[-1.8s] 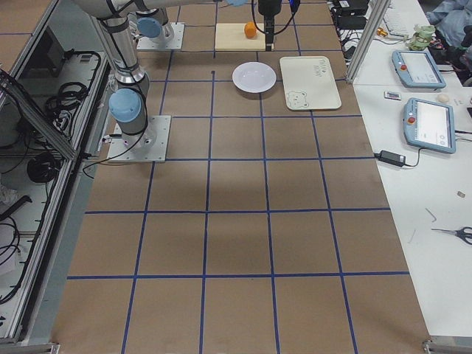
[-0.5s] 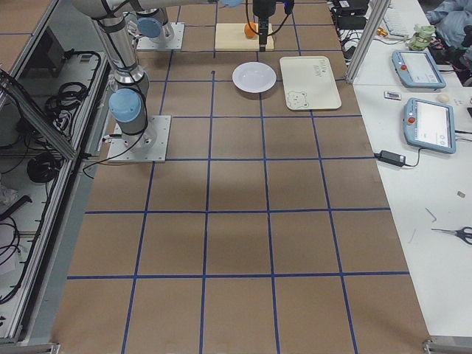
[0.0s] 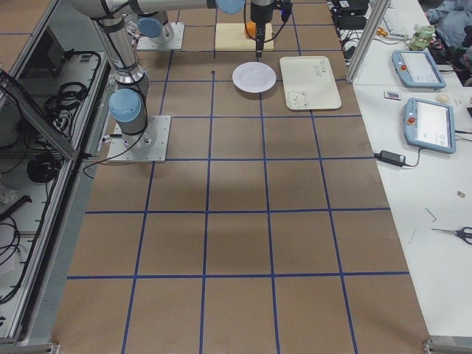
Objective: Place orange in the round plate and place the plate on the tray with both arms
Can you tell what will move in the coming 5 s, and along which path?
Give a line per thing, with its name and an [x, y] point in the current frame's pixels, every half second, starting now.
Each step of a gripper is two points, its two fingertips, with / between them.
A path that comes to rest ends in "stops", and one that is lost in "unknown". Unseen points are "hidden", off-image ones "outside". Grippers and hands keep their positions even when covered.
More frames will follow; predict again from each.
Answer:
right gripper: outside outside outside outside outside outside outside [257, 25]/[257, 18] [256, 28]/[256, 21] [255, 32]/[255, 24] [256, 36]/[256, 29]

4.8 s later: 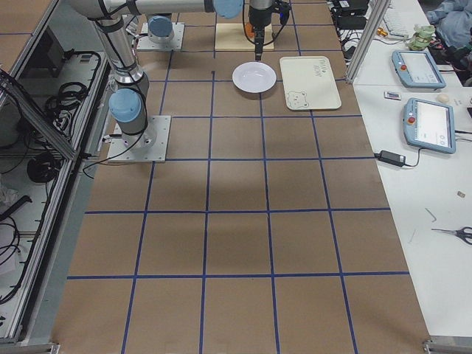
orange: [250, 30] [256, 37] [261, 44] [260, 57] [258, 69] [260, 74] [261, 78] hidden hidden hidden hidden
left gripper: [258, 60]/[258, 56] [258, 61]/[258, 56] [257, 61]/[257, 57] [257, 61]/[257, 57] [258, 62]/[258, 58] [260, 70]/[260, 65] [260, 78]/[260, 73] [259, 86]/[259, 80] [257, 94]/[257, 87] [256, 98]/[256, 92] [254, 98]/[254, 93]
right gripper: [254, 34]/[254, 27] [259, 41]/[259, 33] [264, 47]/[263, 40] [264, 60]/[262, 52] [263, 70]/[261, 62] [263, 63]/[263, 55] [264, 53]/[264, 45] outside outside outside outside

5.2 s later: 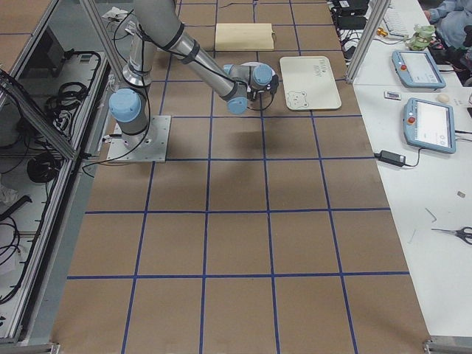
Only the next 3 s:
white round plate: [254, 77] hidden hidden hidden hidden hidden [308, 77]
left gripper: [254, 97]/[254, 94] [259, 94]/[259, 91] [265, 91]/[265, 88] [293, 90]/[293, 87] [310, 89]/[310, 86] [310, 87]/[311, 82] [310, 86]/[311, 79]

